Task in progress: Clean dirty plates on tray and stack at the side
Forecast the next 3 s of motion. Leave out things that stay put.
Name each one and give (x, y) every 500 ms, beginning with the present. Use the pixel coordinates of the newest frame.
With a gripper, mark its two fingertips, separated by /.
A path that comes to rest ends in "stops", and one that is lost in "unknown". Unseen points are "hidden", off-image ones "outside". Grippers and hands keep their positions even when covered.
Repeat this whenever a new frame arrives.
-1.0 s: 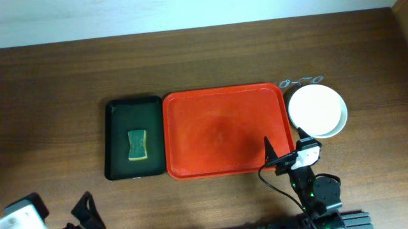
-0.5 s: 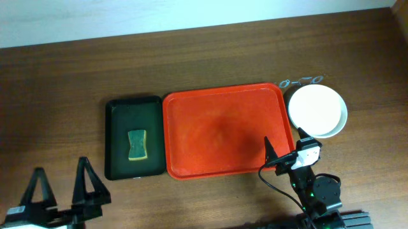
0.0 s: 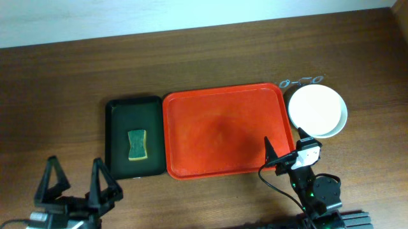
robot's left gripper: (53, 154)/(95, 155) (95, 150)/(126, 145) (99, 154)/(133, 151) stops

